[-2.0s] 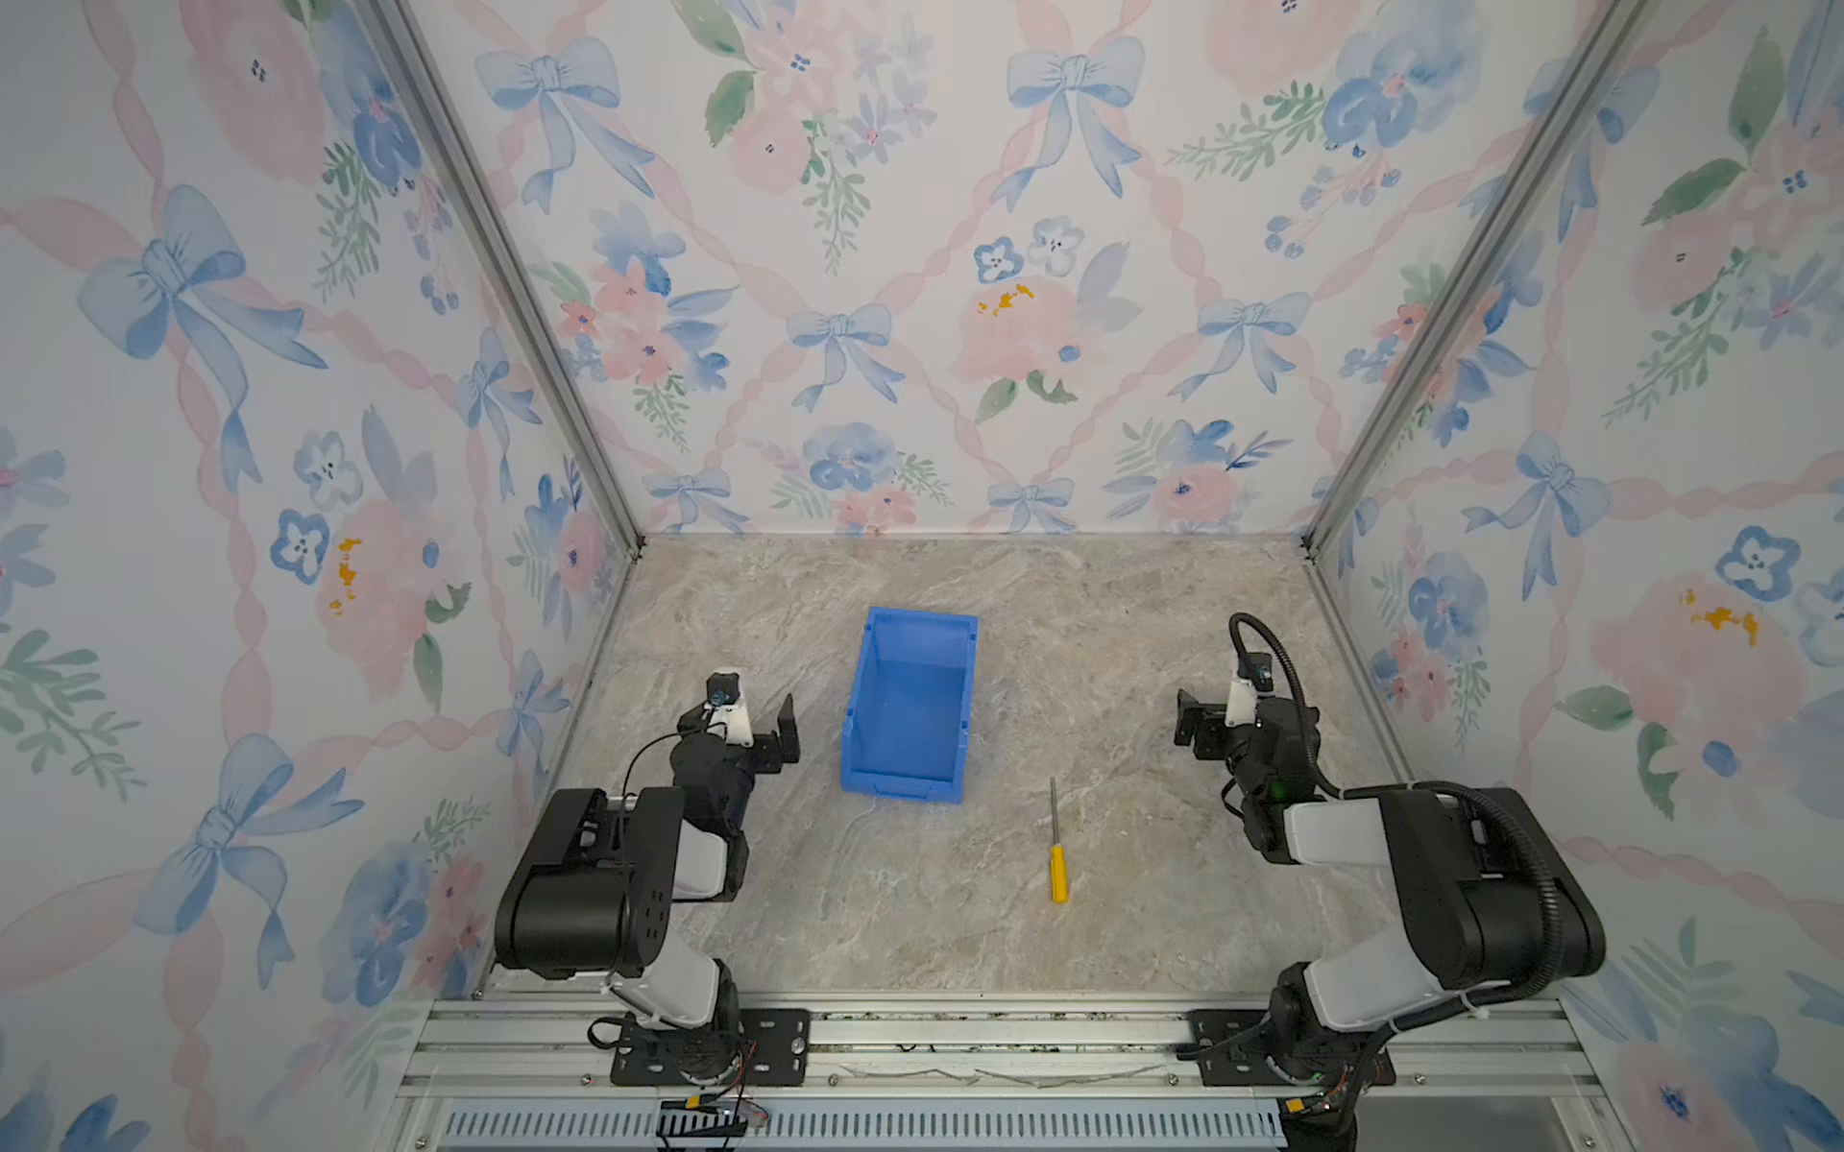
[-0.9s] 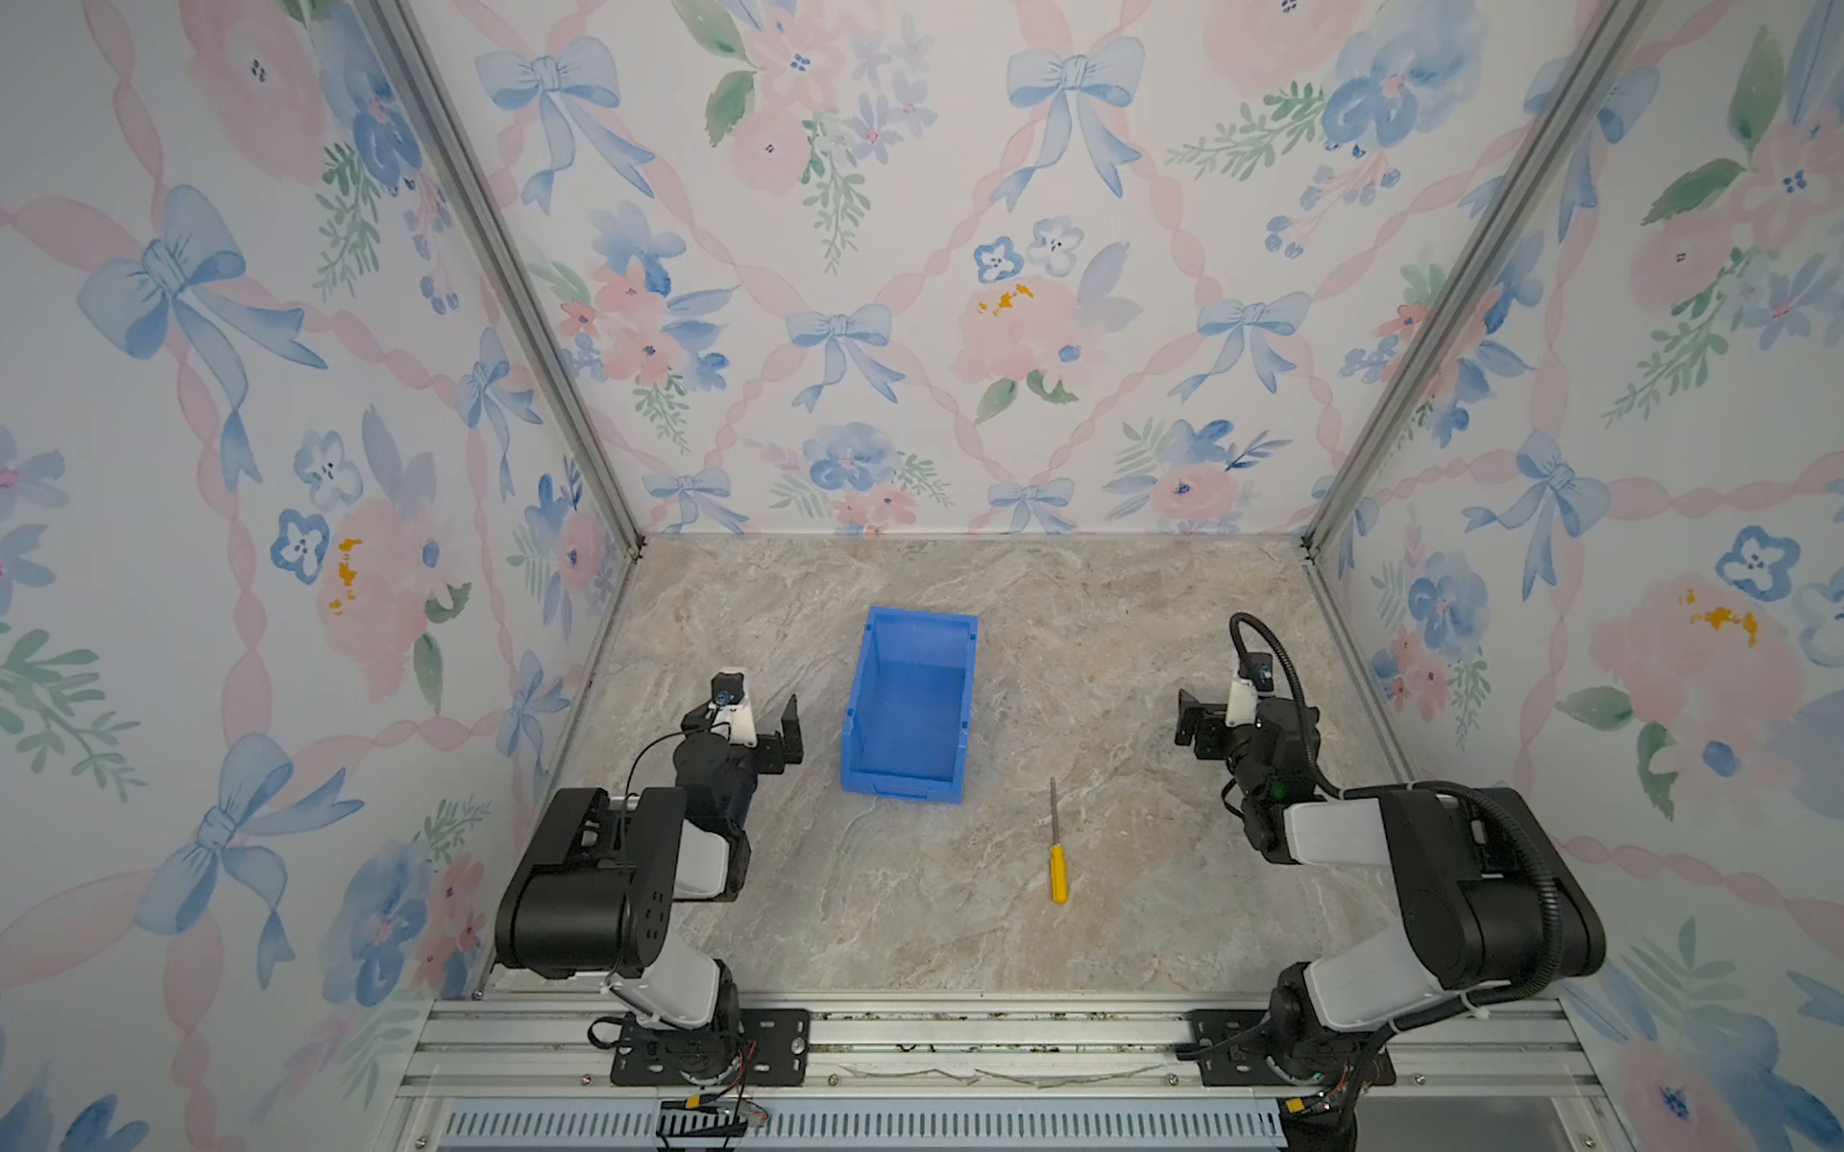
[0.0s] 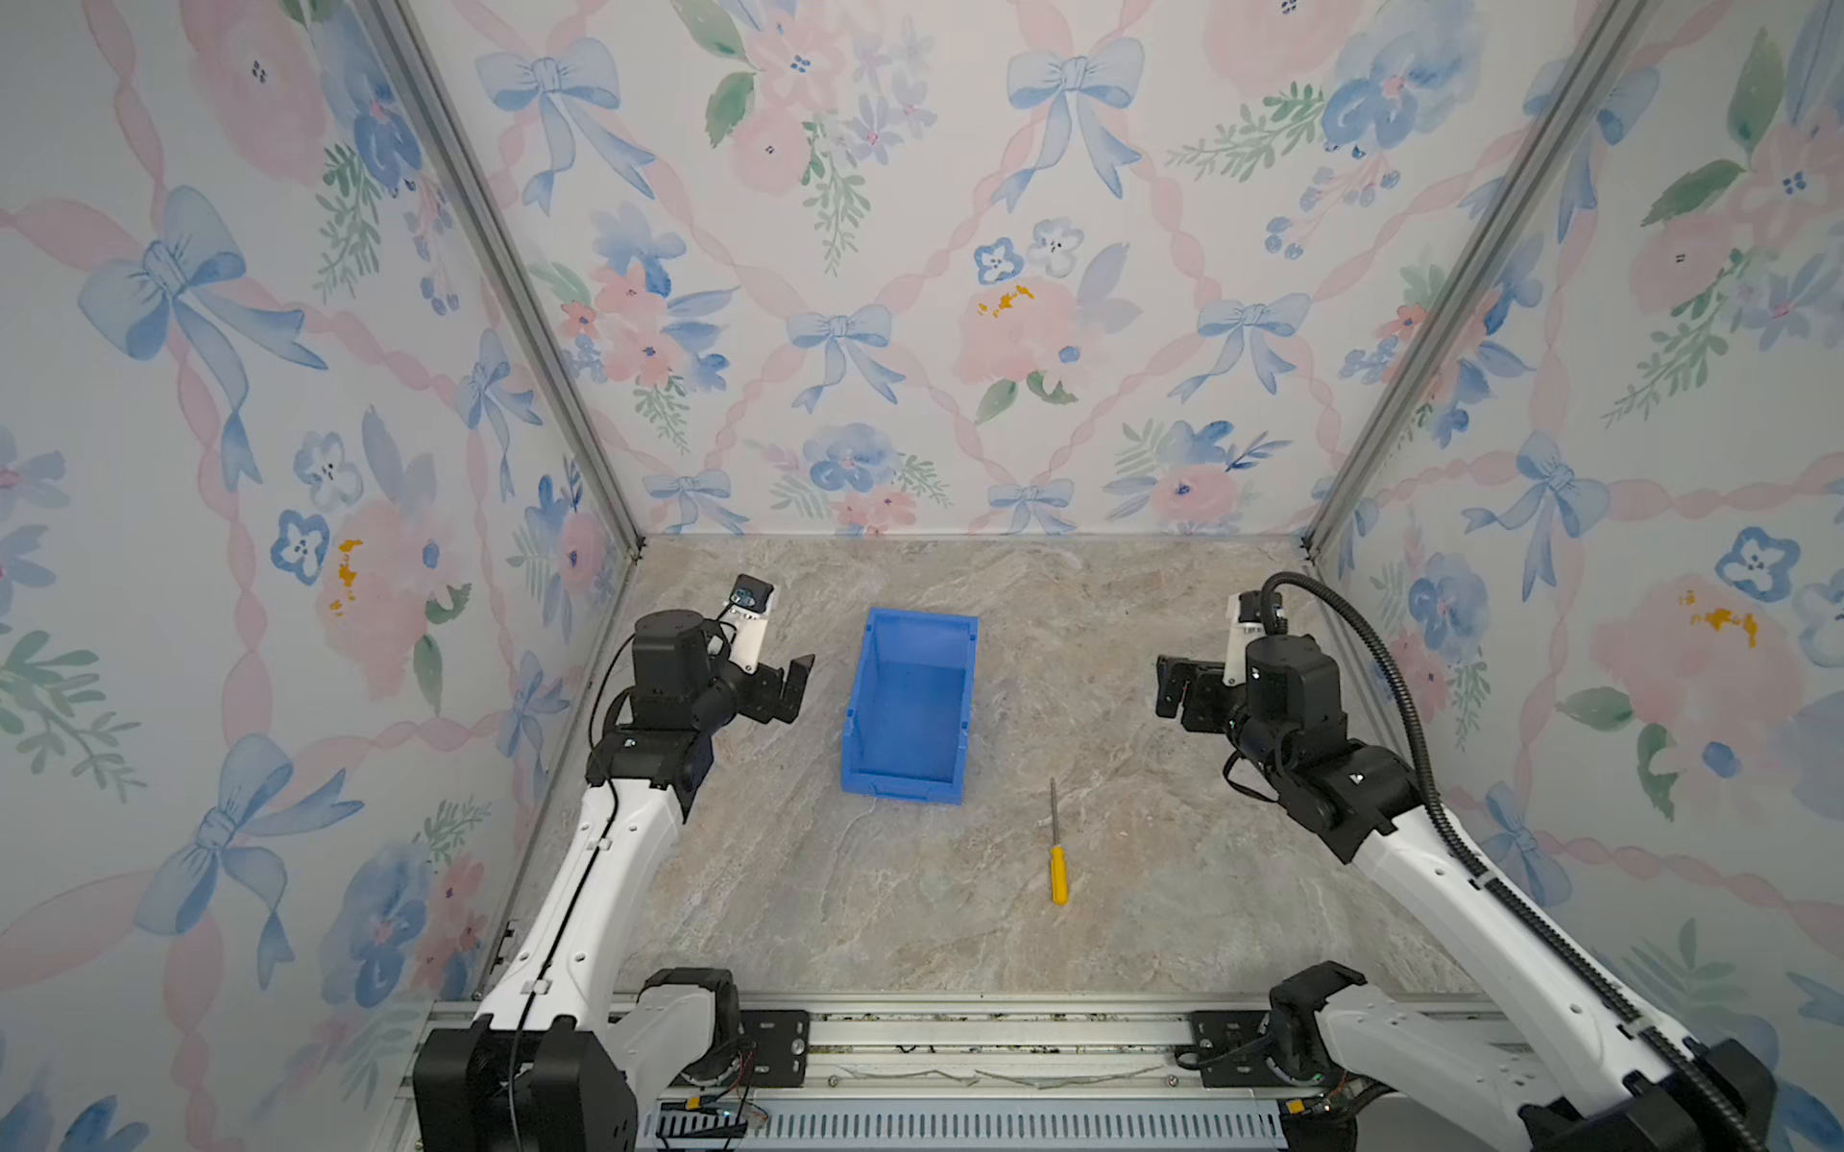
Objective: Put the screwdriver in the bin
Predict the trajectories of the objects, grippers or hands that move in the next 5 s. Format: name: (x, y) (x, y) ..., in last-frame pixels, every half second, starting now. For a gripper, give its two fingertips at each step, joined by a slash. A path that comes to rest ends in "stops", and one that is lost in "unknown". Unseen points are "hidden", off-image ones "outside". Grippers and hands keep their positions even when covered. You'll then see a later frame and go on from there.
left gripper: (738, 651)/(812, 657) (757, 668)/(823, 681) (775, 686)/(834, 705) (778, 688)/(837, 708) (778, 688)/(838, 708) (776, 687)/(836, 706) (769, 684)/(830, 701) (758, 681)/(823, 695) (746, 677)/(817, 687) stops
right gripper: (1158, 660)/(1233, 660) (1103, 758)/(1164, 755) (1048, 857)/(1096, 851) (1038, 870)/(1078, 867) (1044, 870)/(1072, 867) (1050, 866)/(1070, 863) (1042, 836)/(1062, 833) (993, 786)/(1013, 783) (931, 743)/(952, 740) (897, 736)/(917, 734) (880, 741)/(900, 738)

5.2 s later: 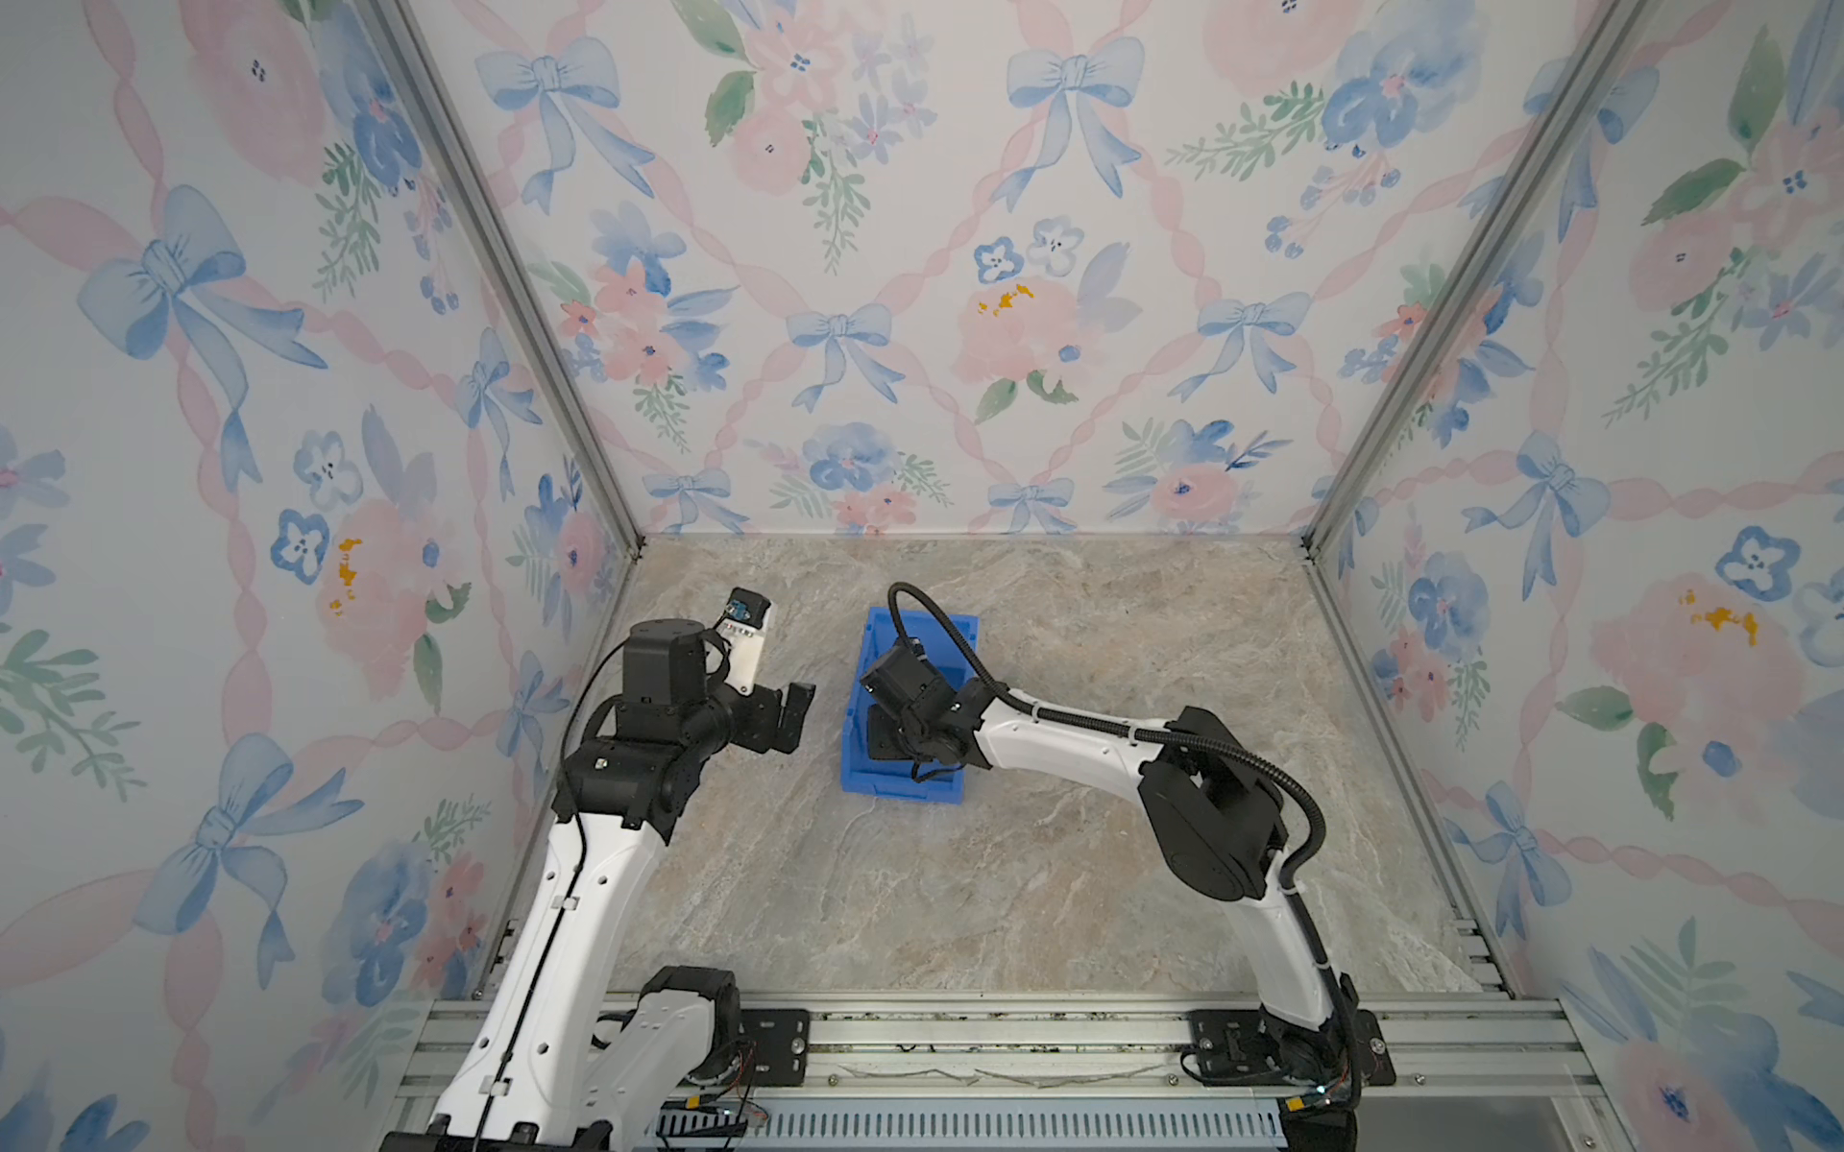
left gripper: (743, 677)/(815, 685) (743, 677)/(815, 685) (742, 677)/(812, 685) (742, 676)/(811, 685) (740, 673)/(811, 682) (712, 681)/(791, 680) (703, 693)/(785, 691) (713, 720)/(791, 722) (707, 703)/(785, 703) (712, 684)/(789, 684) (712, 685)/(789, 685)
right gripper: (876, 743)/(896, 740) (868, 746)/(900, 743) (869, 717)/(914, 713) (903, 694)/(961, 689) (1059, 709)/(1132, 709) (1161, 734)/(1241, 734) (1189, 730)/(1266, 730) (1208, 712)/(1280, 712) (1196, 699)/(1270, 699) (1183, 684)/(1256, 684) (1181, 685)/(1256, 685)

